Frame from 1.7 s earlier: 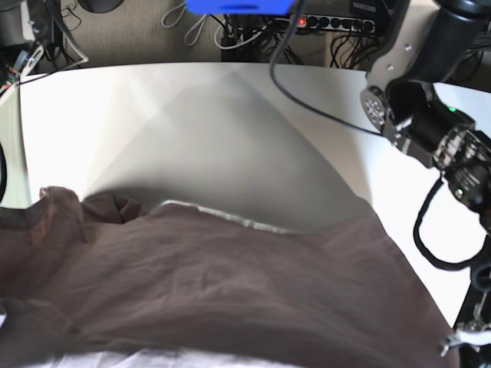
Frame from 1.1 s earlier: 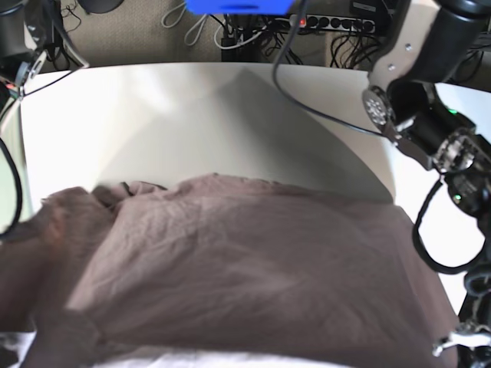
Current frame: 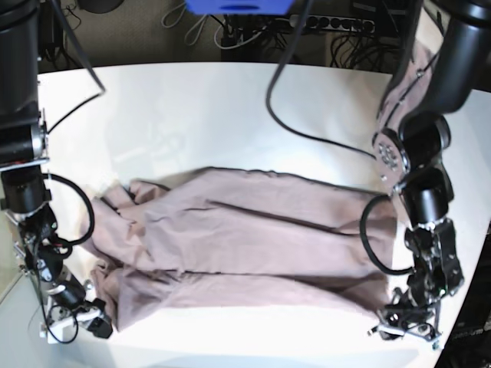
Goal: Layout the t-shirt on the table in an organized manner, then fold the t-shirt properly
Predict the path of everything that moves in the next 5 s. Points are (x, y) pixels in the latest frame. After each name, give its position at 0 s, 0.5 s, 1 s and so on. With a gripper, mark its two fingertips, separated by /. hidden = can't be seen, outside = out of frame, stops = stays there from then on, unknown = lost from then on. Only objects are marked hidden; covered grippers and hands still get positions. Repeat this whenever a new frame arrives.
mauve t-shirt: (234, 244) (229, 245) (226, 245) (226, 245) (227, 244) (229, 242) (236, 240) (237, 234) (234, 220) (234, 188) (234, 168)
robot's left gripper: (395, 331)/(382, 338) (425, 276)/(400, 285) (407, 198)/(383, 205) (403, 203)/(382, 213) (386, 211)/(385, 211) (393, 215)/(392, 215) (396, 208)/(395, 209) (443, 219)/(442, 220) (433, 189)/(431, 189) (426, 147)/(425, 147) (413, 114)/(403, 113)
robot's right gripper: (109, 337)/(101, 332) (118, 262)/(100, 256) (116, 207)/(100, 203) (122, 169)/(105, 166) (114, 159)/(98, 155) (132, 193)/(113, 189) (138, 200)/(135, 200) (96, 221)/(95, 222) (93, 170)/(92, 170) (121, 90)/(113, 93) (85, 97)/(68, 101)

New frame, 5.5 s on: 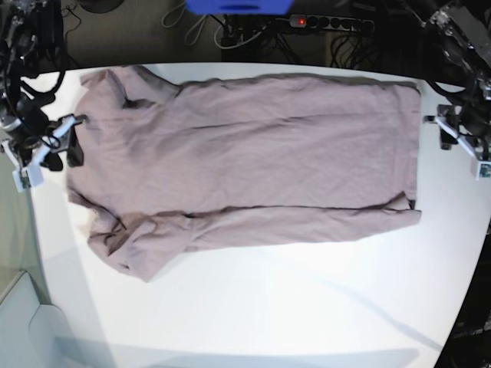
mauve t-shirt: (234, 165) (234, 165) (234, 165) (256, 139) (261, 134) (261, 134) (261, 134) (261, 134) (261, 134) (260, 134) (257, 136)
robot's left gripper: (462, 145)/(441, 143) (386, 175)/(367, 172) (367, 164)/(366, 164) (396, 138)/(395, 138) (404, 154)/(403, 153) (417, 151)/(398, 145) (416, 151)/(397, 146) (411, 142)/(392, 137) (408, 142)/(389, 137) (405, 142)/(386, 136) (399, 133)/(380, 129)
robot's right gripper: (82, 161)/(64, 165) (137, 176)/(122, 179) (143, 154)/(142, 154) (146, 129)/(145, 130) (154, 137)/(153, 138) (153, 143)/(152, 144) (175, 157)/(158, 165) (173, 171)/(158, 176) (162, 170)/(146, 175) (165, 184)/(154, 187) (164, 250)/(163, 251)

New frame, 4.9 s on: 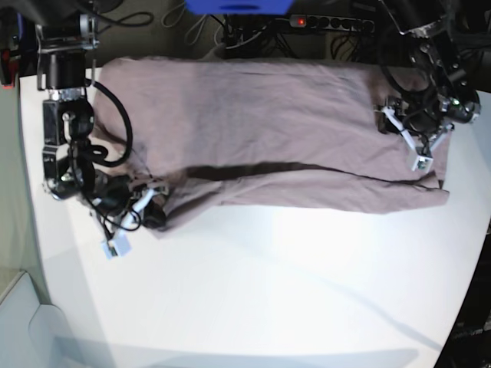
mauve t-shirt: (259, 134) (252, 145) (247, 154) stops
robot's left gripper: (399, 133)/(381, 128) (399, 133)/(380, 129) (399, 132)/(380, 127) (399, 132)/(381, 127) (414, 158)/(394, 152) (463, 173)/(440, 173) (450, 168)/(424, 174) (456, 185)/(431, 192) (444, 186)/(425, 192) (435, 188)/(425, 191) (433, 199)/(431, 199)
robot's right gripper: (163, 227)/(163, 227) (172, 290)/(171, 290) (197, 321)/(195, 321) (204, 315)/(183, 315) (239, 182)/(219, 190) (230, 139)/(209, 148) (223, 138)/(203, 146) stops

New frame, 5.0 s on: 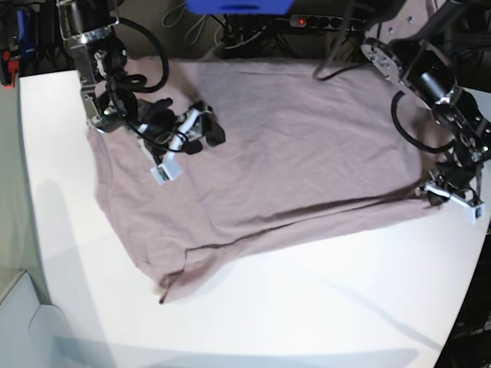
mauve t-shirt: (250, 156) (255, 158) (261, 163) (262, 161) (262, 161) (262, 161) (264, 161) (266, 159) (270, 156) stops
robot's left gripper: (433, 202)/(431, 202) (431, 259)/(429, 259) (433, 280)/(432, 281) (446, 269)/(435, 279) (455, 248)/(444, 260) (413, 169)/(403, 177) (429, 157)/(419, 165) (430, 152)/(419, 159) (428, 147)/(418, 154) stops
robot's right gripper: (221, 140)/(202, 148) (217, 141)/(197, 149) (216, 141)/(196, 149) (216, 141)/(196, 149) (202, 188)/(181, 200) (222, 242)/(202, 250) (208, 250)/(188, 251) (204, 200)/(185, 207) (202, 219)/(181, 230) (219, 222)/(199, 234) (217, 218)/(196, 229)

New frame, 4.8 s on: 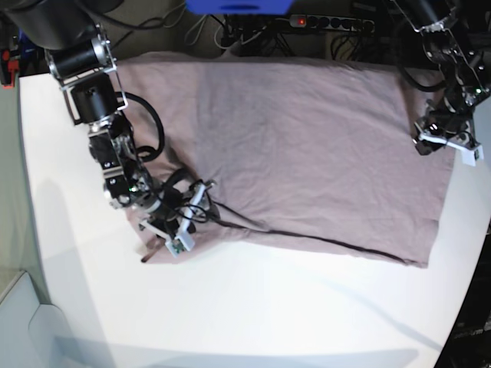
mauve t-shirt: (270, 156) (270, 156) (270, 157) (270, 159) (270, 161) (267, 162) (265, 163) (263, 165) (254, 173) (250, 175) (247, 178)
robot's left gripper: (431, 147)/(420, 153) (431, 146)/(419, 153) (430, 147)/(419, 153) (430, 143)/(418, 149) (430, 141)/(418, 148) (426, 141)/(415, 148) (438, 172)/(426, 177) (430, 162)/(421, 170) (412, 196)/(402, 203) (420, 206)/(409, 213) (425, 160)/(413, 166)
robot's right gripper: (217, 218)/(197, 229) (210, 230)/(189, 239) (211, 227)/(195, 232) (202, 264)/(201, 265) (224, 290)/(213, 294) (192, 273)/(166, 278) (178, 187)/(177, 187) (141, 206)/(140, 206) (124, 245)/(123, 245) (108, 264)/(108, 264) (135, 180)/(134, 180)

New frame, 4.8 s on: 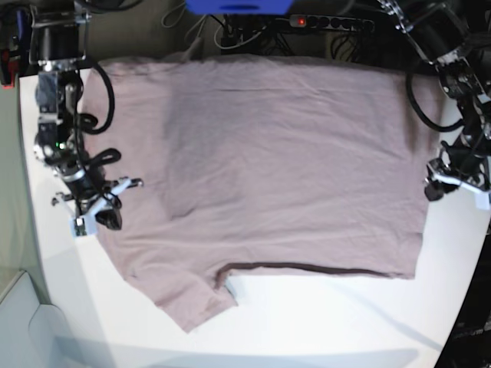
mauve t-shirt: (249, 175) (246, 182) (243, 189) (242, 193) stops
robot's left gripper: (441, 196)/(430, 202) (417, 164)/(407, 171) (412, 199)/(402, 206) (414, 205)/(402, 211) (422, 148)/(411, 154) (443, 125)/(425, 133) (435, 104)/(418, 113) (436, 109)/(431, 113) (437, 120)/(437, 120) (440, 110)/(431, 116) (436, 102)/(424, 109)
robot's right gripper: (121, 232)/(120, 232) (135, 161)/(134, 161) (124, 210)/(124, 210) (103, 218)/(103, 218) (126, 167)/(125, 167) (122, 136)/(108, 138) (117, 125)/(102, 126) (114, 115)/(100, 116) (122, 100)/(108, 101) stops

